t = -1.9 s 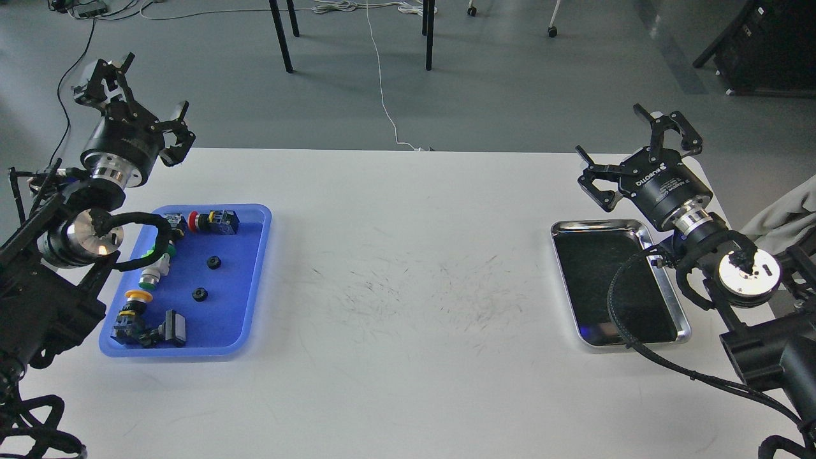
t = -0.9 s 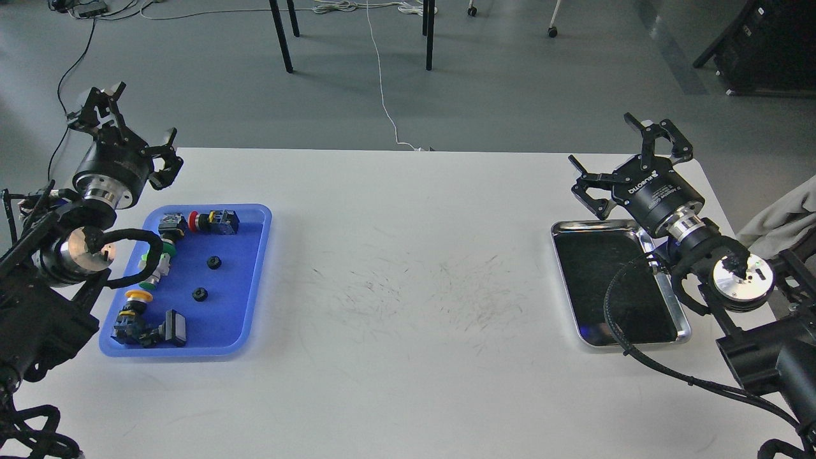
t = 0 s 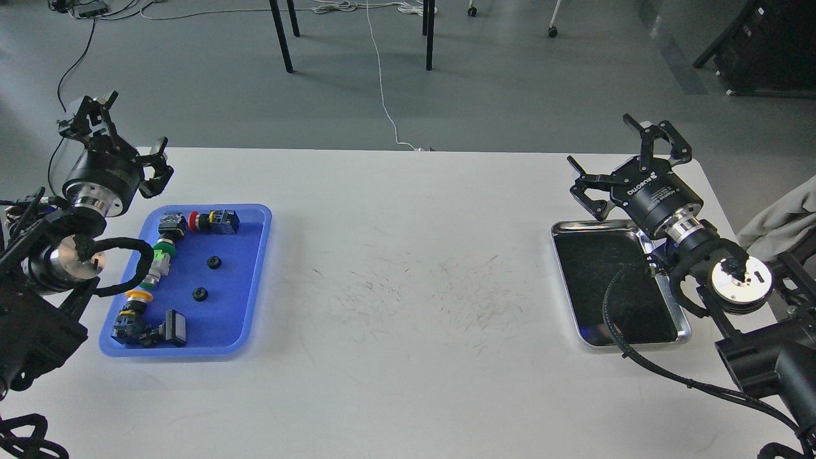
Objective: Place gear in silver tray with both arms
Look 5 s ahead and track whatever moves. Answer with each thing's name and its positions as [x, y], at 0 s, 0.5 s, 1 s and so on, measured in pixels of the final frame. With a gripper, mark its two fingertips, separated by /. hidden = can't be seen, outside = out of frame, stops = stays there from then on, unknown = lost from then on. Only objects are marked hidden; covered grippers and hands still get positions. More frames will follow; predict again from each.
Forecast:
small black gear: [214, 263] [214, 263] [214, 263] [214, 263] [214, 263] [214, 263] [214, 263] [214, 263] [214, 263] [202, 249] [313, 180]
robot's left gripper: [111, 97]/[159, 138] [85, 57]/[119, 111] [107, 123]/[85, 160] [177, 241]/[129, 231] [225, 261]/[183, 239] [239, 261]/[204, 244] [230, 269]/[208, 257] [222, 268]/[202, 259] [215, 269]/[204, 264] [207, 264]/[205, 263] [280, 149]/[277, 147]
robot's right gripper: [624, 117]/[573, 155] [638, 113]/[585, 151] [647, 103]/[592, 142] [657, 99]/[600, 137] [654, 109]/[599, 147] [650, 119]/[596, 155] [650, 125]/[596, 162] stops

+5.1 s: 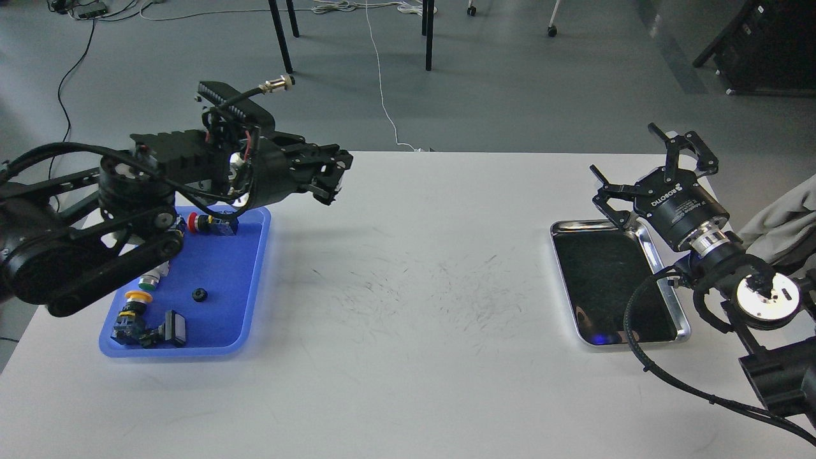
small black gear: [345, 161] [508, 266] [480, 280] [475, 294] [474, 297] hidden [474, 297] stops
robot's left gripper: [338, 156]/[335, 154] [507, 265]/[505, 263] [477, 277]/[474, 275] [475, 294]/[470, 291] [488, 301]/[466, 286] [508, 295]/[467, 269] [422, 88]/[386, 113] [237, 51]/[251, 103] [153, 78]/[191, 127] [137, 88]/[175, 136] [112, 98]/[152, 145]
robot's right gripper: [648, 125]/[595, 163] [660, 133]/[607, 170] [664, 130]/[611, 167] [662, 133]/[609, 170] [662, 133]/[609, 170] [662, 132]/[609, 169] [671, 98]/[615, 140] [579, 59]/[550, 123] [518, 161]/[554, 198] [457, 258]/[507, 264] [466, 280]/[516, 278]

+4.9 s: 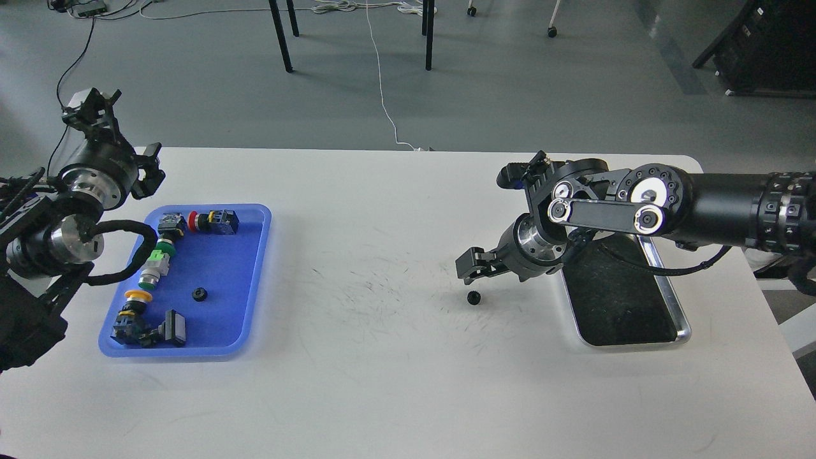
small black gear: [474, 297] [474, 297] [474, 297] [474, 297] [483, 281] [527, 195] [625, 218] [637, 254] [600, 264] [596, 271] [595, 272]
robot's left gripper: [112, 95]/[152, 142] [113, 102]/[153, 149] [109, 101]/[149, 147] [109, 101]/[149, 147] [108, 100]/[148, 146] [107, 101]/[148, 147] [111, 102]/[152, 147] [110, 102]/[151, 148] [110, 101]/[150, 147] [109, 100]/[150, 146] [77, 86]/[121, 134]
robot's right gripper: [467, 276]/[518, 275] [435, 297]/[484, 293] [446, 298]/[492, 292] [454, 298]/[486, 294] [471, 295]/[478, 294] [475, 218]/[476, 218] [672, 193]/[673, 193] [628, 256]/[630, 256] [595, 261]/[614, 265] [573, 204]/[619, 221] outside/[542, 18]

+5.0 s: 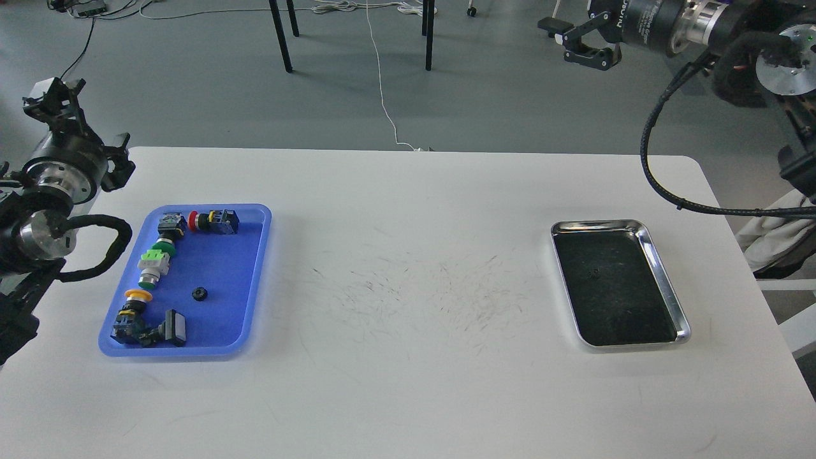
small black gear: [200, 295] [200, 295] [200, 295] [200, 295] [200, 295] [201, 293] [202, 288] [239, 209] [439, 222] [505, 277] [510, 314]
robot's left gripper: [75, 85]/[119, 133] [50, 44]/[81, 107] [200, 206]/[165, 218] [214, 279]/[176, 261] [213, 299]/[180, 283] [210, 299]/[185, 288] [197, 302]/[194, 300] [220, 204]/[217, 203] [448, 217]/[446, 215] [529, 287]/[526, 284] [514, 312]/[510, 309]
robot's right gripper: outside/[542, 16] [623, 77]/[574, 122] [630, 100]/[580, 141] [633, 131]/[585, 168] [628, 133]/[581, 171] [624, 133]/[577, 172] [625, 127]/[578, 167] [630, 121]/[582, 162] [672, 117]/[623, 158] [690, 121]/[641, 162] [707, 114]/[657, 158]

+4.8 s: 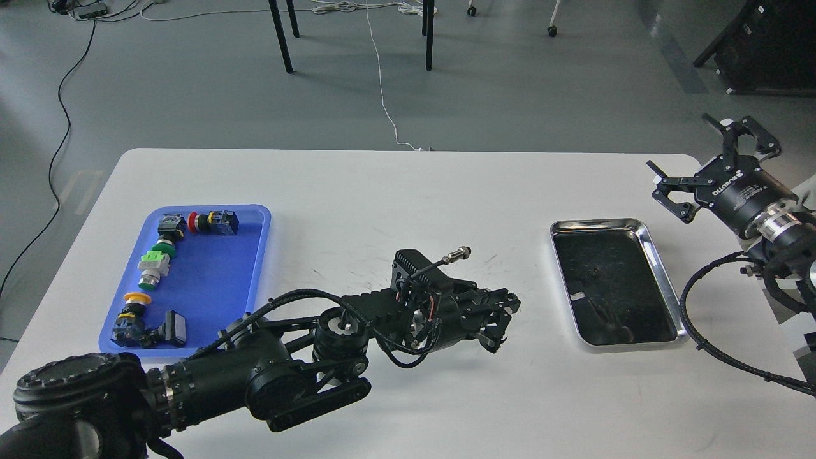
small black gear: [513, 303] [505, 331] [501, 348] hidden hidden [500, 349] stops
robot's left gripper: [514, 301]/[511, 298] [510, 328]/[506, 325] [508, 353]/[495, 342] [518, 357]/[490, 333] [519, 287]/[476, 271] [431, 106]/[417, 146] [293, 89]/[312, 137] [213, 111]/[245, 158] [196, 118]/[231, 164] [184, 122]/[222, 168] [181, 120]/[220, 166]
robot's right gripper: [702, 117]/[652, 159] [713, 108]/[662, 151] [710, 109]/[658, 152] [711, 108]/[659, 152] [707, 107]/[654, 151] [614, 87]/[581, 143] [491, 159]/[515, 206] [468, 271]/[517, 282] [459, 324]/[511, 318] [462, 353]/[513, 343] [467, 358]/[517, 346]

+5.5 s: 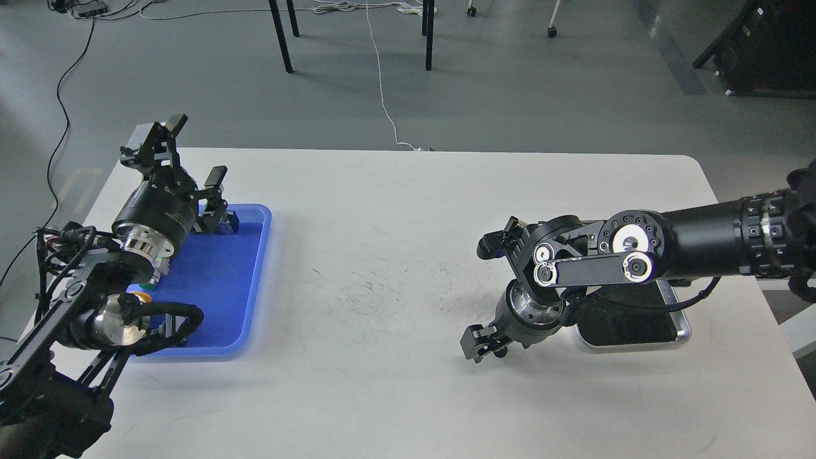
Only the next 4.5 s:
small black gear: [500, 349] [500, 349] [496, 334] [512, 255] [657, 222] [648, 258] [636, 285] [625, 306] stops
robot's left gripper: [180, 120]/[219, 166] [177, 118]/[217, 164] [176, 116]/[216, 162] [175, 109]/[216, 156] [181, 102]/[221, 149] [180, 93]/[221, 141] [180, 89]/[220, 138] [179, 89]/[219, 137] [179, 85]/[219, 134] [182, 76]/[217, 126]
robot's right gripper: [478, 354]/[519, 343] [486, 352]/[511, 346] [500, 343]/[501, 343] [484, 207]/[485, 207] [662, 217]/[663, 217] [664, 300]/[666, 300] [638, 308]/[643, 309] [612, 302]/[651, 310] [582, 238]/[629, 256] [658, 12]/[638, 83]

